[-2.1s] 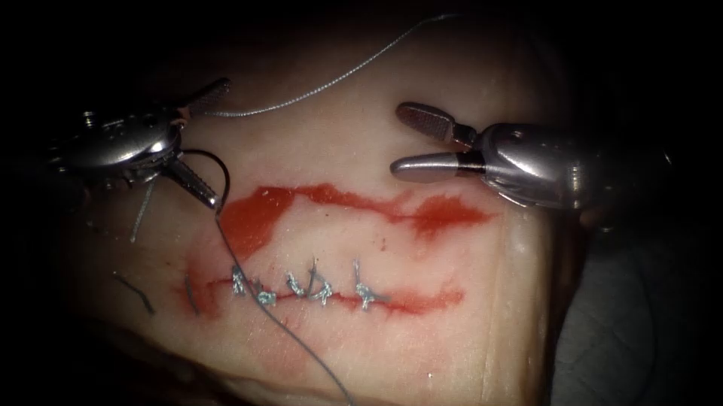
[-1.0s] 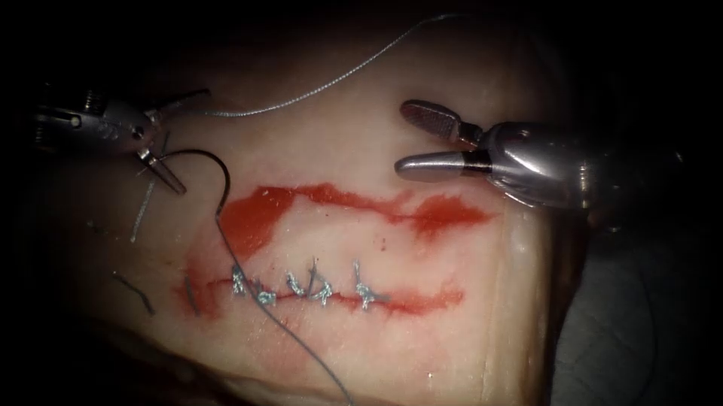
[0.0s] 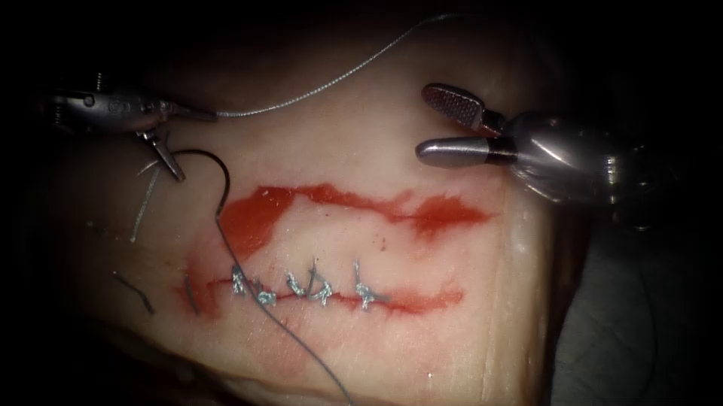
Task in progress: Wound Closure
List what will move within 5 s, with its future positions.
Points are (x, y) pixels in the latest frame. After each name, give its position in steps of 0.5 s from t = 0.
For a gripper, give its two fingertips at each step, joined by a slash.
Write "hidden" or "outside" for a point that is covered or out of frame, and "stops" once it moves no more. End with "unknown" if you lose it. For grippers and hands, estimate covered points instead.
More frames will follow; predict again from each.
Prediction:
curved suture needle: (199, 165) (199, 165) (193, 161) (196, 160) (244, 168) (286, 173) (305, 171) (320, 179) (339, 170) (357, 162) (359, 131)
blue-green suture thread: (282, 321) (282, 321) (376, 245) (455, 160) (387, 115) (334, 78) (339, 74) (349, 70) (345, 72) (341, 73) (336, 75)
left gripper: (215, 117)/(182, 178) (232, 146)/(204, 186) (221, 153)/(206, 174) (217, 156)/(214, 164) (263, 169)/(261, 176) (305, 177)/(303, 184) (324, 171)/(323, 177) (328, 171)/(326, 180) (281, 124)/(275, 146) (233, 78)/(224, 112) (219, 86)/(204, 131)
right gripper: (424, 89)/(417, 150) (424, 92)/(415, 153) (419, 91)/(411, 155) (409, 92)/(402, 155) (388, 99)/(374, 154) (370, 107)/(349, 153) (362, 116)/(338, 154) (352, 111)/(327, 142) (363, 102)/(345, 126) (373, 93)/(363, 109) (371, 61)/(364, 72)

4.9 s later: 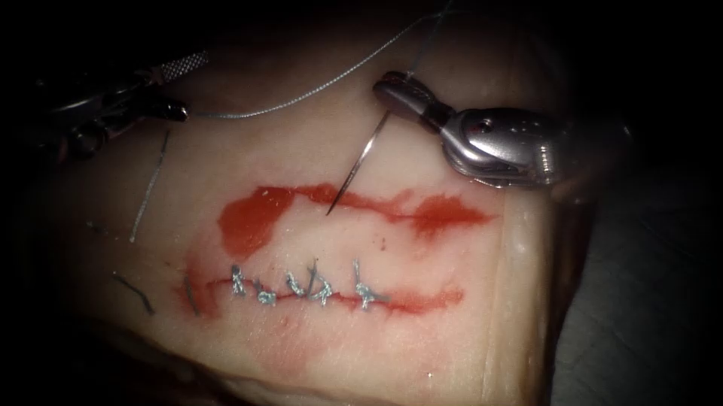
curved suture needle: (368, 144) (329, 85) (317, 67) (307, 87) (295, 103) (282, 113) (268, 124) (260, 131) (261, 133) (262, 135) (264, 139)
blue-green suture thread: (339, 74) (326, 77) (315, 77) (281, 80) (252, 85) (231, 93) (210, 102) (197, 108) (196, 109) stops
left gripper: (207, 56)/(186, 114) (261, 181)/(258, 189) (277, 207)/(273, 216) (288, 217)/(285, 226) (294, 224)/(290, 232) (291, 225)/(288, 233) stops
right gripper: (381, 77)/(374, 88) (339, 11)/(333, 22) (323, 5)/(317, 11) (291, 30)/(285, 41) (265, 52)/(261, 67) (250, 71)/(247, 85) (235, 89)/(233, 103) (226, 101)/(225, 115) (226, 104)/(225, 119) (226, 107)/(226, 122) (225, 115)/(226, 128)

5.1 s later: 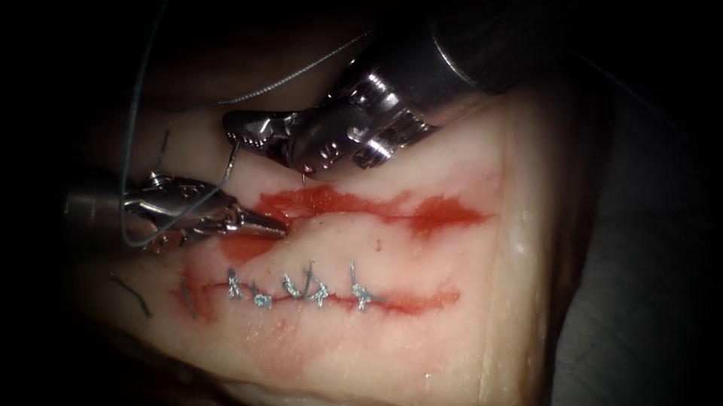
curved suture needle: (264, 140) (266, 159) (268, 168) (273, 151) (277, 142) (273, 144) (270, 148) (269, 149) (280, 144) (288, 151) (286, 166)
blue-green suture thread: (192, 113) (190, 121) (188, 125) (193, 114) (196, 110) (194, 114) (194, 115) (194, 114) (200, 108) (226, 104) (238, 104)
left gripper: (287, 228)/(284, 235) (287, 228)/(284, 235) (287, 228)/(284, 236) (287, 229)/(284, 236) (288, 229)/(285, 237) (288, 229)/(285, 237) (288, 230)/(285, 238) (288, 231)/(284, 239) (286, 235)/(283, 243) (289, 245)/(284, 253) (287, 248)/(283, 256)
right gripper: (225, 116)/(226, 130) (222, 134)/(223, 147) (223, 145)/(224, 158) (232, 128)/(233, 142) (237, 116)/(237, 131) (230, 120)/(232, 134) (227, 124)/(229, 138) (228, 129)/(230, 143) (243, 112)/(241, 128) (254, 105)/(251, 121) (255, 112)/(251, 129)

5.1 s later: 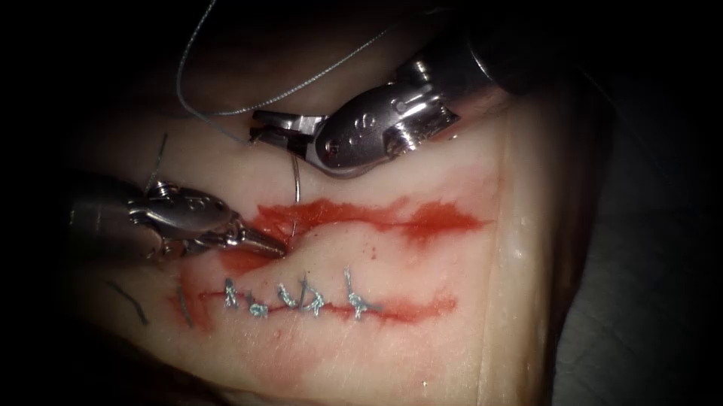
curved suture needle: (286, 169) (289, 175) (288, 176) (288, 174) (291, 173) (290, 182) (239, 194) (158, 91) (205, 92) (285, 126) (286, 128)
blue-green suture thread: (239, 104) (283, 91) (308, 87) (314, 84) (320, 81) (329, 90) (330, 104) (310, 115) (310, 121) (316, 126) (316, 126)
left gripper: (287, 248)/(282, 256) (273, 225)/(266, 261) (270, 192)/(246, 258) (276, 186)/(250, 246) (279, 195)/(265, 232) (282, 204)/(277, 218) (239, 163)/(236, 171) (147, 71)/(144, 79) (187, 114)/(183, 126) (263, 194)/(259, 211) (266, 196)/(261, 213)
right gripper: (254, 114)/(251, 132) (273, 110)/(267, 125) (281, 118)/(275, 129) (286, 122)/(275, 138) (297, 123)/(272, 149) (311, 116)/(273, 152) (321, 89)/(278, 128) (317, 78)/(271, 115) (318, 96)/(290, 120) (320, 121)/(316, 130) (293, 116)/(288, 124)

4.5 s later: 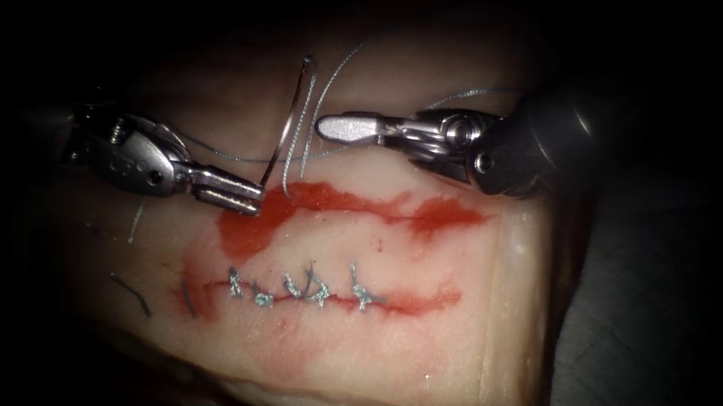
curved suture needle: (285, 126) (286, 128) (287, 129) (284, 125) (287, 123) (297, 126) (307, 129) (306, 133) (305, 134) (303, 131) (300, 129)
left gripper: (263, 194)/(259, 211) (266, 196)/(261, 213) (268, 197)/(263, 214) (265, 155)/(243, 234) (267, 143)/(241, 236) (275, 168)/(261, 218) (284, 193)/(280, 200) (291, 199)/(287, 205) (295, 202)/(289, 207) (292, 200)/(284, 204) (284, 198)/(276, 202)
right gripper: (320, 121)/(316, 130) (293, 116)/(288, 124) (276, 107)/(268, 115) (274, 95)/(268, 103) (280, 83)/(275, 93) (287, 71)/(282, 85) (295, 60)/(289, 77) (288, 63)/(284, 80) (282, 66)/(278, 83) (276, 67)/(271, 86) (270, 70)/(266, 90)

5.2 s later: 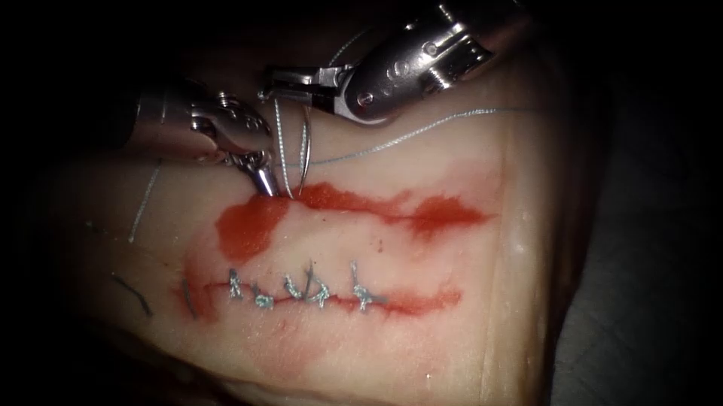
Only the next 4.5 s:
right gripper: (268, 71)/(263, 91) (264, 78)/(260, 97) (263, 72)/(258, 91) (261, 71)/(255, 90) (256, 76)/(250, 95) (255, 69)/(249, 89) (256, 72)/(251, 91) (255, 76)/(249, 96) (259, 75)/(252, 94) (266, 70)/(258, 88)

